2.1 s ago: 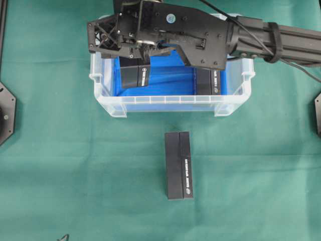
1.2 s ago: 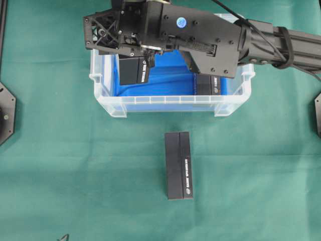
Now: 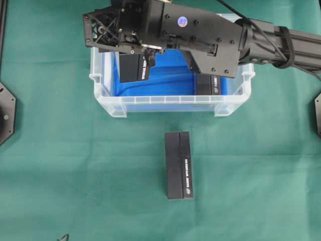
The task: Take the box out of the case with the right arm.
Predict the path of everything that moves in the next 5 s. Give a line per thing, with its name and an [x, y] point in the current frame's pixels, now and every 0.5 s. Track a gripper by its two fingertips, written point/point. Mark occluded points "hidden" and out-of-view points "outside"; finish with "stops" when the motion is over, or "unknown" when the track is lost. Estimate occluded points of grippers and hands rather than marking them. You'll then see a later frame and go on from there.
black rectangular box: [133, 40] [133, 40] [129, 70] [128, 113] [131, 147] [138, 159] [138, 170] [137, 175] [135, 177] stops
robot's right gripper: [112, 27]/[146, 29] [112, 27]/[146, 30] [113, 47]/[147, 50] [111, 107]/[145, 110] [117, 139]/[151, 142] [122, 153]/[154, 156] [120, 165]/[148, 169] [122, 167]/[149, 171] [116, 164]/[151, 168] [119, 156]/[157, 160] [127, 131]/[171, 135]

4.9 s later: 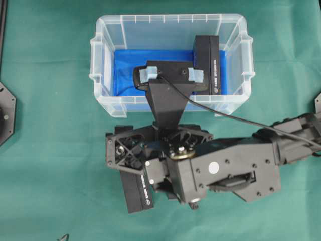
robot's right gripper: [127, 133]/[171, 136] [127, 130]/[170, 134] [165, 134]/[208, 135] [242, 130]/[282, 131] [281, 118]/[319, 118] [272, 65]/[309, 64] [271, 56]/[310, 55] [270, 55]/[309, 57] [215, 55]/[253, 56] [193, 54]/[231, 53] [194, 52]/[233, 51]

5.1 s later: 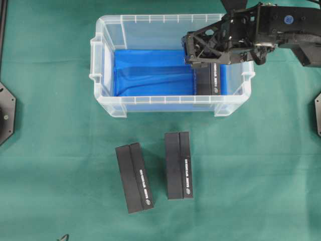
black rectangular box: [207, 69] [207, 69] [207, 69] [207, 69] [207, 69] [207, 69] [207, 69] [207, 69] [208, 69] [208, 64] [215, 51]
robot's right gripper: [194, 51]/[233, 50] [195, 50]/[233, 49] [195, 51]/[233, 50] [194, 51]/[233, 51] [195, 57]/[233, 56] [193, 62]/[229, 62] [191, 69]/[225, 68] [191, 70]/[225, 70] [196, 70]/[220, 73] [196, 66]/[220, 69] [206, 41]/[234, 44]

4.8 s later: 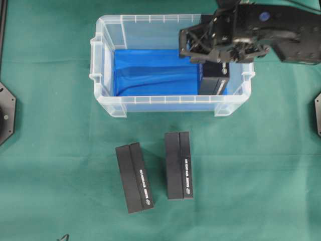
black rectangular box: [213, 56] [219, 44] [222, 40] [224, 40] [225, 41] [225, 42] [229, 49] [234, 88] [239, 139] [233, 163] [226, 171]
robot's right gripper: [201, 52]/[227, 55] [207, 31]/[237, 33] [210, 24]/[242, 27] [211, 26]/[243, 28] [211, 26]/[243, 28] [211, 27]/[243, 29] [214, 33]/[246, 35] [222, 79]/[255, 82] [228, 139]/[262, 141] [231, 158]/[265, 159] [215, 169]/[243, 171]

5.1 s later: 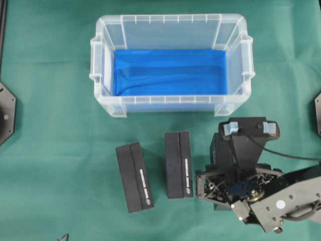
black rectangular box: [226, 172] [223, 171] [220, 173] [219, 178] stops
robot's right gripper: [217, 168]/[244, 171] [214, 166]/[239, 168] [211, 167]/[238, 170] [209, 166]/[244, 169] [223, 154]/[264, 158] [228, 149]/[272, 153] [228, 148]/[272, 152] [264, 136]/[307, 138] [285, 131]/outside [286, 108]/outside [288, 68]/outside

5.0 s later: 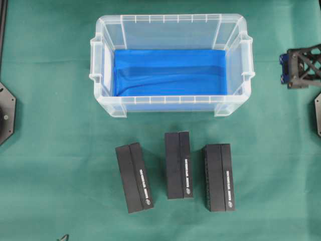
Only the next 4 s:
robot's right gripper: [288, 69]/outside [283, 48]/outside [283, 51]/outside stops

